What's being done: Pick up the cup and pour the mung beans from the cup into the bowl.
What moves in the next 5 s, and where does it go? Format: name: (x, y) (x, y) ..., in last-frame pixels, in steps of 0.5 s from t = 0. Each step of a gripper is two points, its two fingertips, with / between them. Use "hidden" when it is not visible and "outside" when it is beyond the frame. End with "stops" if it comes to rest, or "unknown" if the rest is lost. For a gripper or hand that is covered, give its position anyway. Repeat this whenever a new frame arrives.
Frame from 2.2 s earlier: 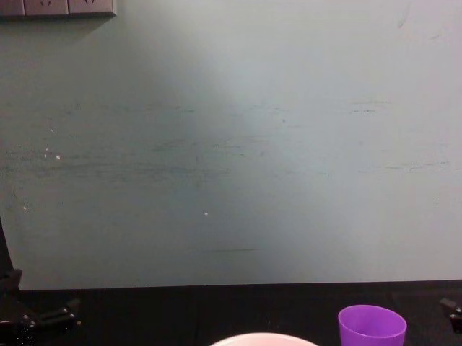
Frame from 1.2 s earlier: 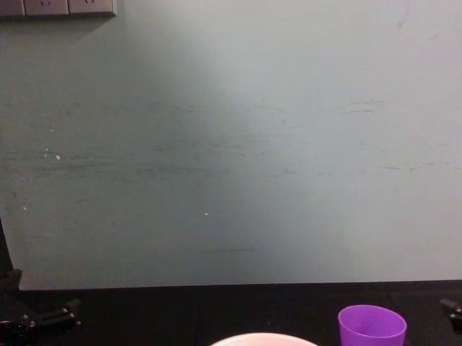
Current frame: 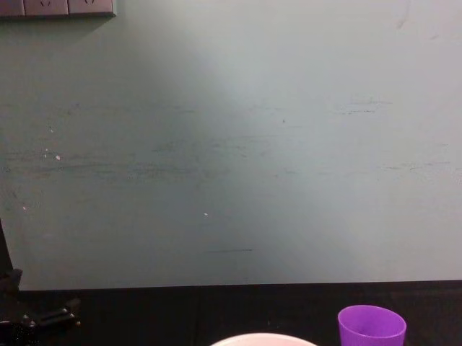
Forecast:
purple plastic cup: (372, 332) (372, 332) (372, 332) (372, 332) (373, 330) (374, 329) (376, 327) (394, 284) (416, 231) (433, 189) (432, 190)
right gripper: outside (387, 345)/(425, 330) (359, 345)/(403, 322) (346, 345)/(390, 319) (343, 344)/(386, 318) (344, 341)/(385, 316) (344, 338)/(385, 314) (362, 286)/(400, 269) (385, 223)/(419, 214) (403, 172)/(434, 170) (402, 174)/(434, 172)

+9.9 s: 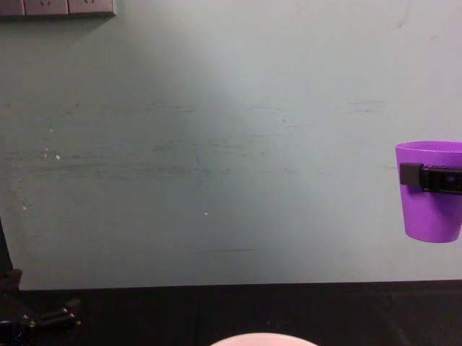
purple plastic cup: (432, 191) (432, 191) (432, 191) (420, 199) (392, 219) (364, 239) (340, 261) (330, 278) (328, 284) (326, 290) (325, 294)
right gripper: (401, 174)/(433, 172) (401, 174)/(433, 172) (401, 174)/(433, 172) (391, 187)/(422, 178) (364, 220)/(393, 194) (337, 254)/(365, 210) (320, 287)/(336, 227) (318, 308)/(314, 240) (319, 313)/(308, 247) (321, 318)/(301, 253) (322, 321)/(297, 257)

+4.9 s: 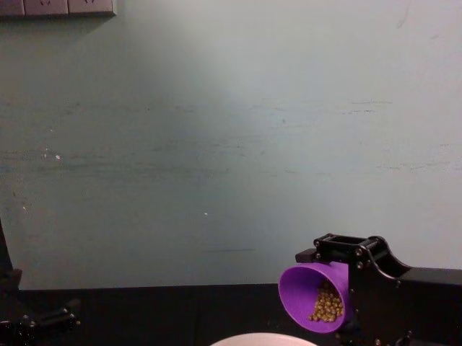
purple plastic cup: (324, 294) (326, 291) (328, 288) (329, 281) (331, 272) (334, 269) (339, 266) (358, 257) (395, 240) (412, 279) (420, 302)
right gripper: (321, 322)/(297, 257) (326, 317)/(297, 260) (328, 314)/(295, 261) (328, 307)/(295, 257) (330, 295)/(294, 252) (332, 288)/(296, 254) (336, 283)/(300, 254) (349, 279)/(330, 234) (368, 267)/(388, 203) (381, 285)/(417, 247) (389, 301)/(430, 274)

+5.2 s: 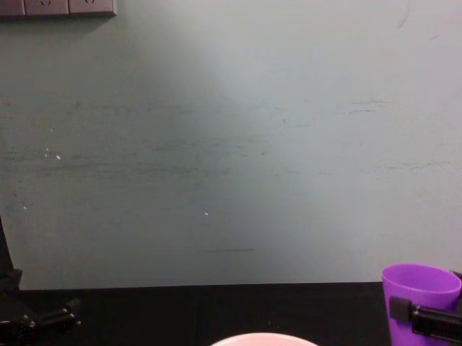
purple plastic cup: (422, 307) (428, 313) (426, 311) (424, 311) (421, 324) (417, 337) stops
right gripper: (391, 307)/(432, 281) (398, 310)/(438, 287) (396, 310)/(437, 285) (394, 314)/(435, 288) (391, 330)/(431, 309) (388, 345)/(427, 331) (380, 345)/(430, 329) (389, 332)/(427, 298) (420, 272)/(450, 247) outside outside

